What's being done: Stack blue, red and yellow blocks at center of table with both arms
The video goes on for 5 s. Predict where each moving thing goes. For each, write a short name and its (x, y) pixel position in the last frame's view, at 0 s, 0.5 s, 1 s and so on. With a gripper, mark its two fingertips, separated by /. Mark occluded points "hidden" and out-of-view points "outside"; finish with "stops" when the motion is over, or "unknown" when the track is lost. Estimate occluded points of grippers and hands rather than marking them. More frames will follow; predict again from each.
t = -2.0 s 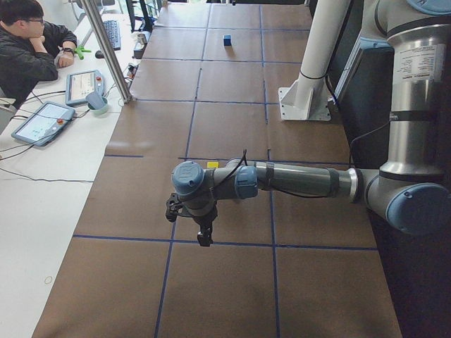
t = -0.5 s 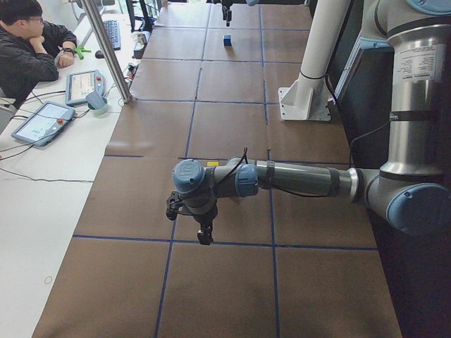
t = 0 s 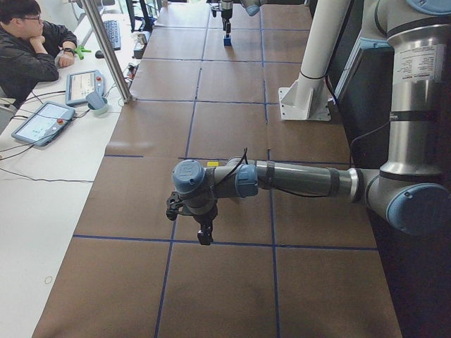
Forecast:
blue block: (227, 40) (227, 41) (228, 42) (224, 51) (219, 66) (220, 82) (222, 98) stops
robot's left gripper: (211, 240)/(215, 216) (211, 241)/(215, 216) (211, 241)/(215, 216) (211, 241)/(215, 216) (211, 241)/(215, 216) (211, 240)/(215, 216) (211, 240)/(215, 216) (211, 240)/(215, 215) (211, 238)/(216, 214) (211, 233)/(217, 210) (205, 221)/(212, 199)
robot's right gripper: (228, 39)/(226, 32) (231, 43)/(228, 37) (231, 46)/(229, 41) (226, 46)/(225, 42) (222, 70)/(221, 66) (224, 96)/(224, 90) (226, 103)/(227, 98) (225, 103)/(226, 94) (211, 85)/(213, 76) (202, 55)/(202, 47) (211, 22)/(207, 16)

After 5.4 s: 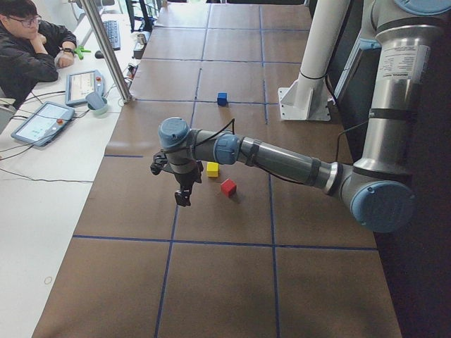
red block: (228, 187) (228, 187) (228, 187) (228, 187) (228, 187) (228, 187) (228, 187) (228, 175) (229, 151) (230, 120) (226, 105)
robot's left gripper: (189, 205)/(199, 184) (192, 190)/(203, 172) (213, 189)/(224, 173) (224, 189)/(235, 175) (225, 191)/(236, 176) (225, 194)/(236, 180) (227, 194)/(235, 183) (227, 186)/(233, 178) (228, 161)/(232, 151) (231, 124)/(233, 116) (227, 103)/(227, 97)

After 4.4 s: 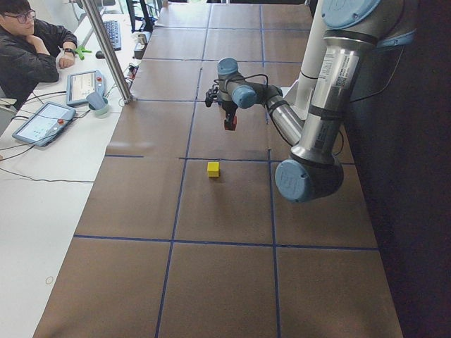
red block: (230, 123) (226, 107) (222, 92) stops
robot's left gripper: (230, 130)/(232, 121) (228, 106)/(228, 99) (223, 97)/(224, 91) (226, 97)/(227, 91) (226, 97)/(227, 91) (226, 98)/(227, 91) (226, 97)/(227, 90) (225, 97)/(226, 91) (224, 97)/(225, 90) (219, 95)/(220, 85) (208, 99)/(212, 87)

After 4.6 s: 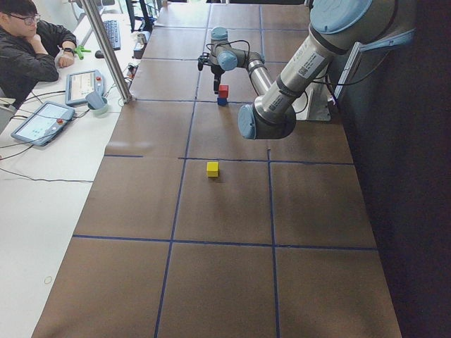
yellow block: (213, 169) (213, 169) (213, 169) (213, 169) (213, 169) (212, 166) (211, 162) (211, 159) (210, 125) (210, 92) (218, 83)
robot's left gripper: (217, 95)/(219, 84) (207, 103)/(211, 90) (205, 140)/(210, 126) (211, 168)/(215, 152) (212, 176)/(214, 161) (209, 179)/(211, 164) (212, 179)/(214, 165) (212, 169)/(213, 160) (202, 129)/(205, 121) (210, 98)/(212, 91) (218, 89)/(218, 82)

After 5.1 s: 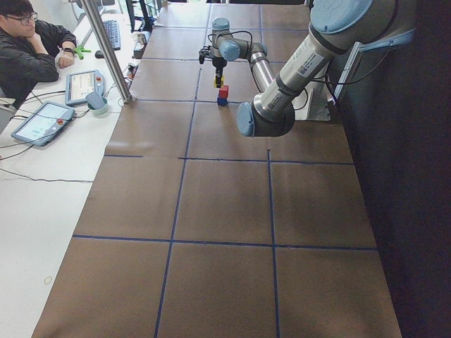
robot's left gripper: (219, 88)/(220, 82) (221, 89)/(222, 83) (222, 90)/(223, 84) (223, 90)/(224, 84) (223, 89)/(224, 83) (223, 90)/(224, 83) (221, 89)/(223, 79) (216, 84)/(218, 73) (202, 112)/(208, 99) (187, 169)/(197, 153) (192, 230)/(201, 206)

